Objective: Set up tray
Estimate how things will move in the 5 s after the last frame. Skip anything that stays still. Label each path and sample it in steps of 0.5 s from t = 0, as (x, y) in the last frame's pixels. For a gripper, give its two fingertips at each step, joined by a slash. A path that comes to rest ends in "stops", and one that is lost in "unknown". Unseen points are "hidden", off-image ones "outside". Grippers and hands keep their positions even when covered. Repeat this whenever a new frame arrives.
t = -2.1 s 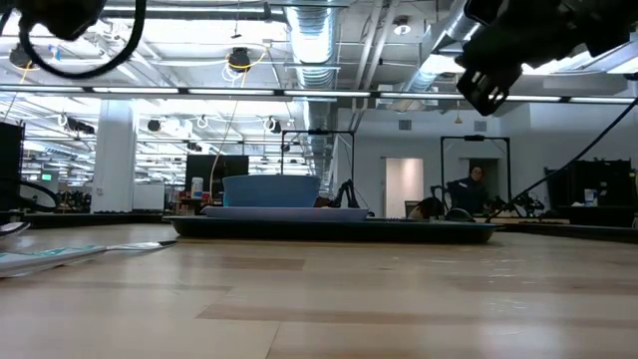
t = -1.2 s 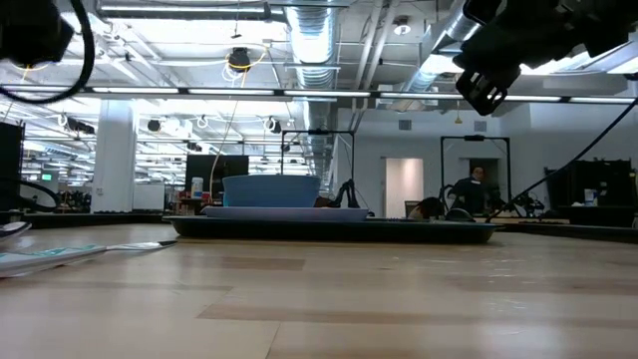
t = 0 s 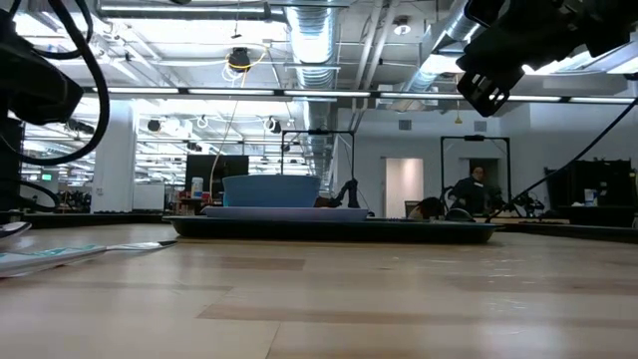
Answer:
green-handled spoon: (6, 231) (9, 234) (12, 236) (53, 211) (152, 147) (251, 82) (291, 57) (294, 59) (296, 61) (320, 74) (320, 77)
robot's left gripper: outside outside outside outside (119, 104)/(122, 102) (300, 53)/(302, 51) (301, 47)/(303, 47) (304, 51)/(306, 51) (307, 48)/(310, 48) (334, 64)/(337, 63) (335, 65)/(338, 64)
robot's right gripper: (466, 57)/(460, 66) (466, 57)/(460, 66) (466, 58)/(460, 67) (464, 56)/(458, 65) (416, 8)/(411, 17) outside outside outside/(358, 15) outside/(327, 21) (321, 7)/(326, 21) (324, 16)/(326, 21)

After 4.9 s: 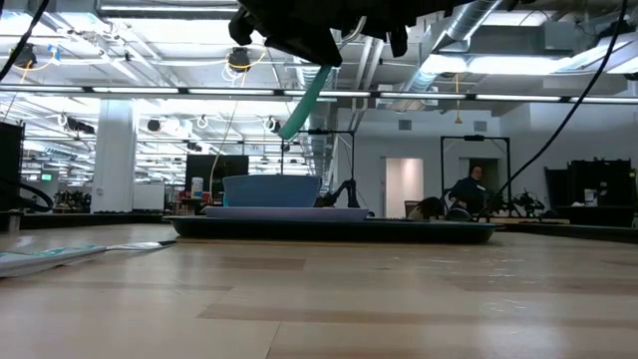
green-handled spoon: (321, 77) (318, 77) (318, 78) (317, 78) (318, 78) (320, 76) (323, 78) (355, 106) (409, 110) (418, 154) (404, 171)
robot's left gripper: (335, 64)/(338, 64) (334, 65)/(337, 65) (335, 65)/(338, 65) (329, 78)/(333, 78) (330, 72)/(333, 72) (332, 68)/(336, 68) (335, 70)/(338, 69) (336, 66)/(345, 63) outside outside (326, 1)/outside
robot's right gripper: (323, 14)/(326, 22) (325, 20)/(325, 20) (339, 12)/(339, 12) (368, 3)/(368, 3) (386, 24)/(386, 29) (367, 27)/(370, 48) (362, 56)/(362, 57) (384, 73)/(384, 73) (420, 78)/(420, 78) (422, 128)/(422, 128) (399, 140)/(399, 140)

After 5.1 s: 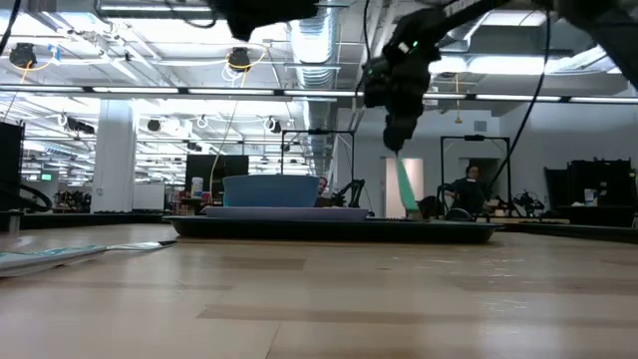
green-handled spoon: (402, 172) (397, 192) (395, 190) (382, 161) (384, 175) (384, 193) (382, 195) (380, 199) (380, 201) (381, 204) (381, 208)
robot's left gripper: (318, 8)/outside (294, 20)/(296, 10) stops
robot's right gripper: (395, 145)/(395, 145) (389, 180)/(389, 180) (391, 176)/(391, 176) (376, 145)/(376, 145) (377, 159)/(377, 159) (378, 175)/(378, 175) (376, 180)/(376, 181) (374, 185)/(373, 187) stops

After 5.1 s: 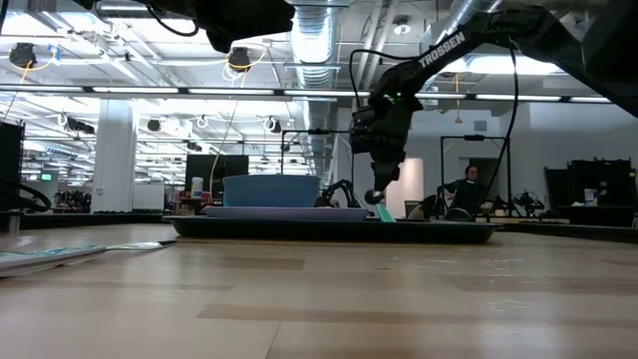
green-handled spoon: (381, 208) (380, 216) stops
robot's left gripper: (293, 23)/(295, 14) (293, 23)/(295, 14) (293, 23)/(295, 14) (283, 50)/(285, 43) (256, 70)/(257, 60) (258, 56)/(260, 45) (188, 141)/(182, 138) (184, 135)/(189, 110) (97, 167)/(122, 152) (79, 223)/(101, 221) (98, 228)/(120, 225)
robot's right gripper: (375, 189)/(375, 192) (375, 189)/(375, 192) (377, 191)/(377, 193) (381, 128)/(381, 132) (468, 36)/(464, 44) (502, 94)/(502, 94) (481, 105)/(481, 105) (491, 91)/(490, 93) (489, 79)/(483, 88) stops

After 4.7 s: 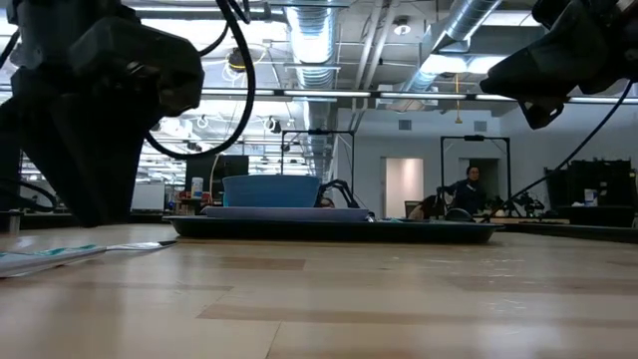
knife with green and white handle: (78, 253) (78, 253) (78, 253) (84, 250) (122, 243) (163, 193) (262, 121) (360, 63) (362, 68) (370, 67) (373, 66)
robot's left gripper: (97, 227)/(119, 224) (91, 241)/(112, 241) (77, 277)/(95, 282) (85, 276)/(90, 278) (134, 251)/(136, 251) (178, 223)/(179, 223) (316, 108)/(317, 107) (376, 44)/(377, 44) (368, 66)/(369, 66) (383, 53)/(384, 53) (383, 55)/(384, 54)
robot's right gripper: (487, 79)/(481, 88) (490, 77)/(483, 87) (490, 78)/(483, 88) (493, 77)/(486, 87) (493, 77)/(486, 87) (493, 77)/(486, 86) (487, 46)/(480, 58) (487, 39)/(479, 51) (480, 24)/(464, 48) (454, 15)/(447, 40) outside/(416, 15)

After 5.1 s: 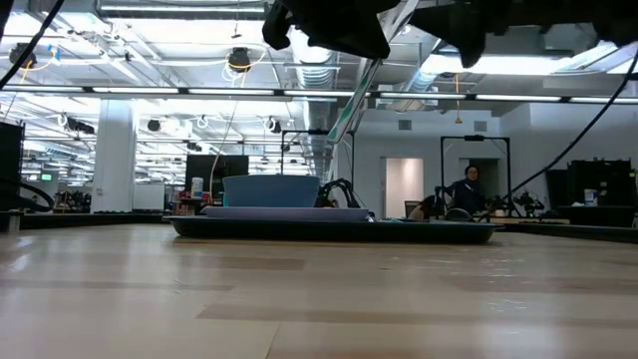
knife with green and white handle: (373, 66) (369, 71) (380, 68) (396, 62) (416, 65) (445, 102) (446, 136) (438, 167) (430, 198) (428, 212) (431, 214)
robot's left gripper: (383, 55)/(384, 54) (378, 60)/(380, 60) (379, 61)/(381, 61) (395, 61)/(396, 60) (419, 28)/(430, 23) outside outside outside outside stops
robot's right gripper: outside/(404, 18) outside/(386, 15) (386, 14)/(386, 15) (388, 14)/(388, 14) outside (427, 67)/(427, 67) (418, 108)/(418, 108) (405, 149)/(405, 149) (401, 183)/(401, 183) (396, 207)/(396, 207) (398, 209)/(398, 210)

